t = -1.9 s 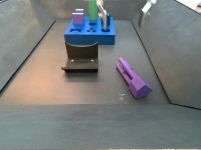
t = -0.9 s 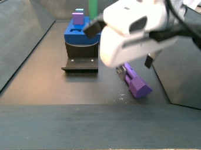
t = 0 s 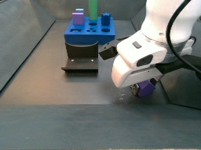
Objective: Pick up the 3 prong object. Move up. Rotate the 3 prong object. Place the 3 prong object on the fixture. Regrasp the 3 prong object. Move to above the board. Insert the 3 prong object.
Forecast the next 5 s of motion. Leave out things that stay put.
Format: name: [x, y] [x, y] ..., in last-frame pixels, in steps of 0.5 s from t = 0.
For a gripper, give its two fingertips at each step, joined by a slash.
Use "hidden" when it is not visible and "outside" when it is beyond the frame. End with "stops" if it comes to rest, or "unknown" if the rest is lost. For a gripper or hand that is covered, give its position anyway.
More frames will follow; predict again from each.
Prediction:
purple three-prong object: [136, 79] [137, 75] [138, 71] [139, 67] [136, 56] [132, 44] [131, 37] [134, 37] [139, 37] [144, 39] [149, 41]
gripper: [136, 92]/[150, 87] [137, 90]/[147, 86] [140, 89]/[150, 85] [142, 81]/[152, 78] [131, 62]/[141, 59] [125, 48]/[136, 46] [125, 47]/[137, 48] [125, 46]/[137, 49] [126, 46]/[136, 50] [128, 45]/[135, 51] [130, 45]/[133, 51]

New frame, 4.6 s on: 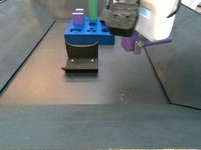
purple three-prong object: [145, 39] [150, 42] [153, 46] [154, 49] [150, 52] [143, 54] [138, 58] [135, 68] [133, 77] [133, 80] [133, 80]
gripper: [128, 45]/[134, 51] [130, 45]/[132, 51] [132, 45]/[130, 51] [134, 45]/[128, 50] [136, 46]/[126, 50] [137, 47]/[125, 49] [137, 49]/[125, 50] [134, 61]/[123, 62] [132, 70]/[122, 70] [138, 69]/[115, 70] [140, 60]/[116, 61]

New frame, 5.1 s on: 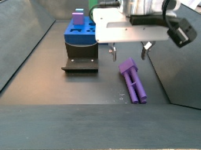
gripper: [141, 58]/[116, 59] [142, 51]/[118, 56] [138, 51]/[120, 61] [134, 50]/[124, 63] [130, 49]/[129, 64] [126, 49]/[133, 64] [122, 50]/[138, 63] [119, 52]/[141, 61] [117, 54]/[142, 59] [117, 56]/[142, 56] [117, 63]/[141, 62]

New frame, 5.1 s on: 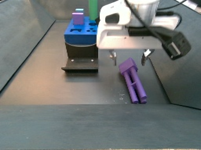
purple three-prong object: [133, 80] [133, 80] [130, 77] [133, 67] [135, 59] [139, 47] [143, 33] [137, 23] [120, 19] [108, 17] [96, 15]
gripper: [116, 64]/[140, 64] [115, 71]/[138, 71] [121, 70]/[132, 70] [123, 62]/[134, 62] [123, 54]/[135, 54] [125, 44]/[138, 44] [128, 31]/[141, 30] [120, 23]/[133, 23] [108, 20]/[121, 20] [100, 19]/[113, 19] [89, 14]/[100, 14]

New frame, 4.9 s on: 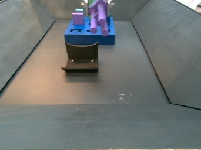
purple three-prong object: [99, 15] [86, 17] [82, 20] [82, 22] [83, 38] [84, 45] stops
gripper: [92, 15]/[103, 15] [78, 12]/[90, 12] [77, 10]/[88, 10] [77, 9]/[88, 8] [78, 22]/[88, 22] [79, 34]/[88, 34] [79, 34]/[88, 34] [70, 26]/[93, 25] [68, 7]/[93, 6] outside outside

